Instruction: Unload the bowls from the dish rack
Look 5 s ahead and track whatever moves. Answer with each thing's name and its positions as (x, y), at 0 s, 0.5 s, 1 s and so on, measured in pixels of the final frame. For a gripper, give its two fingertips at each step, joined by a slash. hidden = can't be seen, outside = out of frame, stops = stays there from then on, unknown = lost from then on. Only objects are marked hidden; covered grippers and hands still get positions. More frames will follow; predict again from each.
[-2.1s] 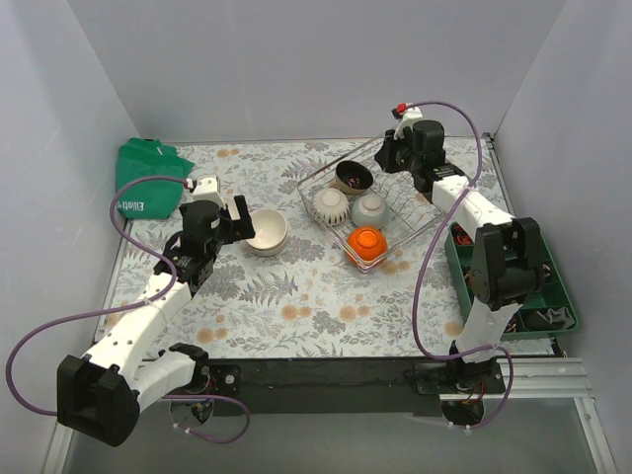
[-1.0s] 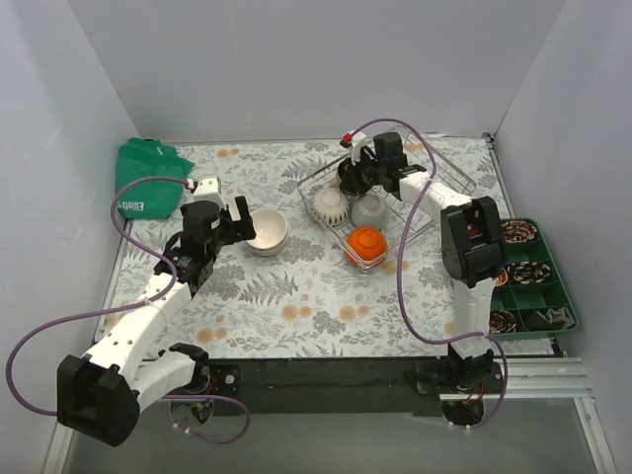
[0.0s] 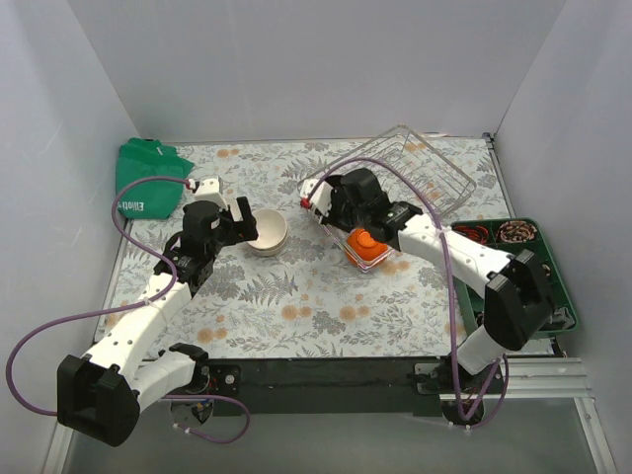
black bowl: (339, 192) (310, 235) (303, 254) (302, 262) (300, 261) (290, 248) (266, 217) (265, 220) (265, 225) stops
robot's left gripper: (219, 223)/(254, 219) (238, 218)/(271, 216) (268, 243)/(296, 245) (278, 261)/(293, 263) (284, 264)/(286, 265) (269, 250)/(271, 250) (244, 216)/(247, 216) (245, 223)/(247, 223) (238, 223)/(258, 220) (228, 217)/(261, 212) (230, 218)/(264, 213)
robot's right gripper: (327, 214)/(327, 214) (309, 262)/(309, 262) (302, 285)/(302, 285) (300, 291)/(300, 291) (300, 293)/(300, 292) (299, 295)/(303, 259) (318, 278)/(332, 245) (339, 258)/(360, 231) (346, 248)/(371, 225) (355, 219)/(383, 202) (371, 219)/(398, 206)

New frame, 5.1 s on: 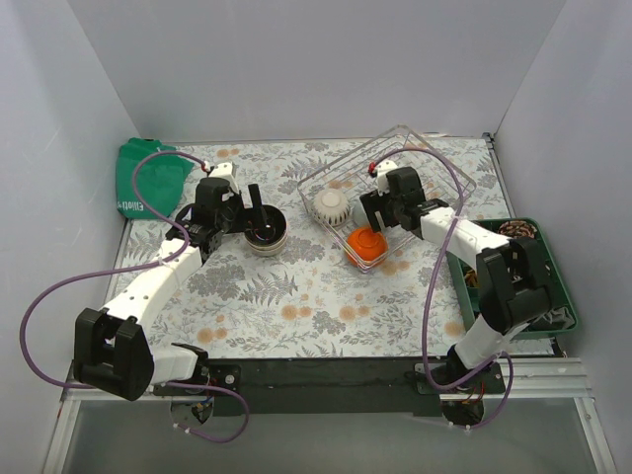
pale green bowl: (369, 211) (366, 205) (365, 204) (365, 203) (365, 202) (365, 200) (366, 199) (368, 196) (368, 191) (367, 186) (363, 179)
white striped bowl: (331, 206) (329, 204) (328, 203) (327, 203) (327, 202) (328, 200) (330, 200) (331, 199) (331, 199) (331, 199) (327, 192)
robot's right gripper: (372, 221)/(398, 208) (366, 209)/(382, 201) (364, 206)/(390, 199) (364, 196)/(391, 207) (367, 198)/(388, 217) (367, 194)/(383, 216) (369, 194)/(382, 215) (374, 196)/(381, 208) (374, 194)/(379, 203) (368, 183)/(373, 191) (364, 177)/(369, 184)

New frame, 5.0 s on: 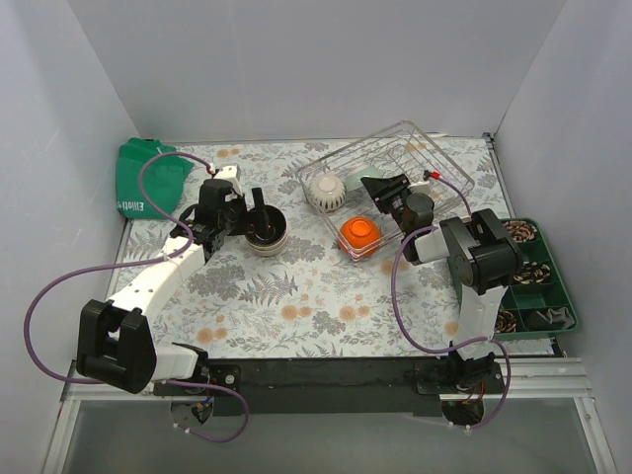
pale green bowl: (363, 179) (363, 179) (362, 179) (360, 178) (360, 175) (360, 172) (344, 203) (324, 244) hidden (300, 263) (296, 265)
robot's left gripper: (234, 221)/(268, 218) (234, 221)/(268, 218) (235, 221)/(268, 218) (235, 221)/(268, 218) (235, 220)/(269, 218) (235, 220)/(268, 217) (235, 217)/(268, 214) (239, 222)/(272, 218) (217, 231)/(252, 225) (207, 233)/(242, 225) (207, 232)/(242, 225)
robot's right gripper: (365, 177)/(369, 184) (368, 177)/(373, 185) (365, 170)/(371, 178) (360, 169)/(362, 171) (360, 167)/(360, 167) (355, 162)/(355, 162) (332, 207)/(332, 207) (313, 275)/(313, 274) (312, 282)/(312, 282) (305, 290)/(301, 275) (301, 288)/(297, 257)

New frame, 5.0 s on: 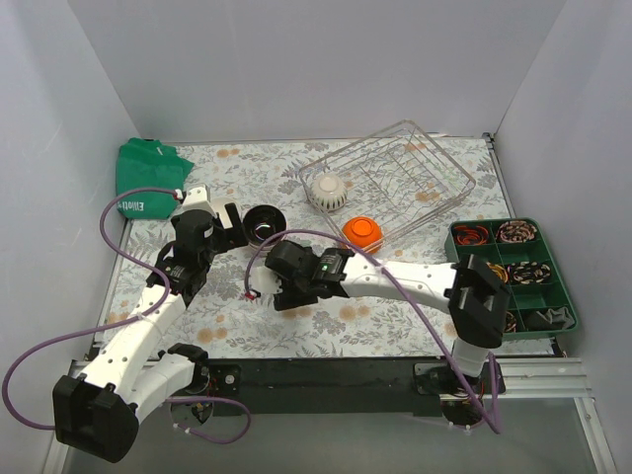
orange bowl with white interior: (361, 234) (361, 234) (361, 234) (363, 228) (368, 207) (370, 205) hidden (369, 195) stops
robot's right gripper: (301, 290)/(297, 259) (342, 229)/(358, 202) (359, 218)/(381, 199) (363, 212)/(385, 195) (374, 187)/(398, 173) (358, 200)/(379, 181) (354, 225)/(370, 203) (358, 220)/(372, 197) (356, 216)/(367, 190) (355, 209)/(365, 181) (358, 222)/(366, 193)

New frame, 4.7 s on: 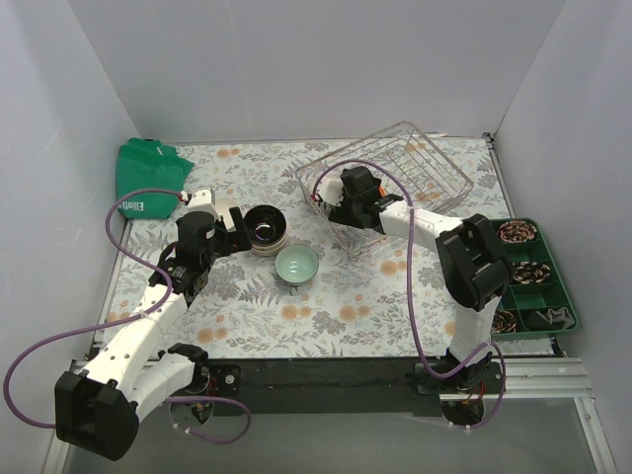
robot's left gripper: (212, 236)/(247, 230) (213, 236)/(248, 230) (213, 237)/(248, 231) (213, 237)/(248, 231) (213, 237)/(248, 231) (213, 237)/(248, 231) (214, 237)/(249, 231) (214, 237)/(249, 231) (214, 237)/(249, 231) (218, 235)/(253, 231) (236, 231)/(268, 229)
robot's right gripper: (356, 214)/(365, 185) (359, 221)/(367, 193) (363, 215)/(369, 192) (365, 207)/(369, 195) (361, 216)/(369, 192) (363, 217)/(369, 192) (365, 213)/(371, 190) (365, 213)/(372, 191) (355, 213)/(367, 193) (360, 196)/(381, 183) (365, 189)/(386, 184)

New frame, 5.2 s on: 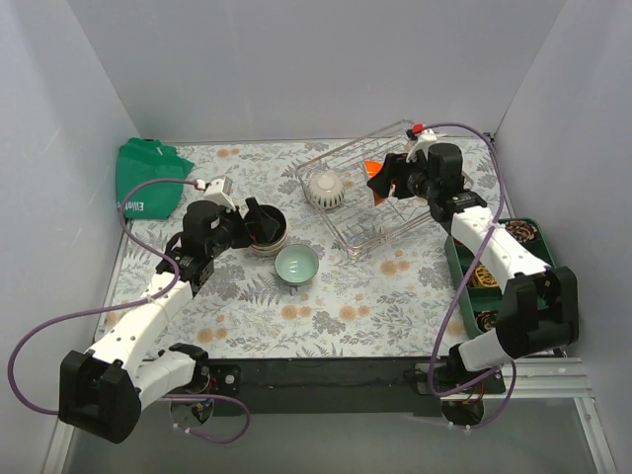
orange bowl with white interior: (376, 183) (359, 195) (346, 209) (340, 218) (320, 223) (263, 238) (231, 259) (229, 267) stops
robot's left gripper: (249, 227)/(279, 223) (290, 215)/(317, 212) (312, 216)/(335, 213) (330, 217)/(331, 216) (306, 218)/(308, 218) (241, 241)/(243, 240) (210, 276)/(212, 274) (212, 283)/(216, 278) (197, 272)/(217, 253) (180, 254)/(211, 234) (179, 248)/(212, 232)
robot's right gripper: (369, 182)/(389, 179) (362, 195)/(376, 195) (357, 208)/(364, 209) (358, 213)/(360, 214) (354, 221)/(357, 219) (355, 234)/(370, 230) (363, 237)/(385, 230) (363, 239)/(385, 229) (355, 218)/(379, 209) (338, 190)/(361, 192) (333, 187)/(354, 195)

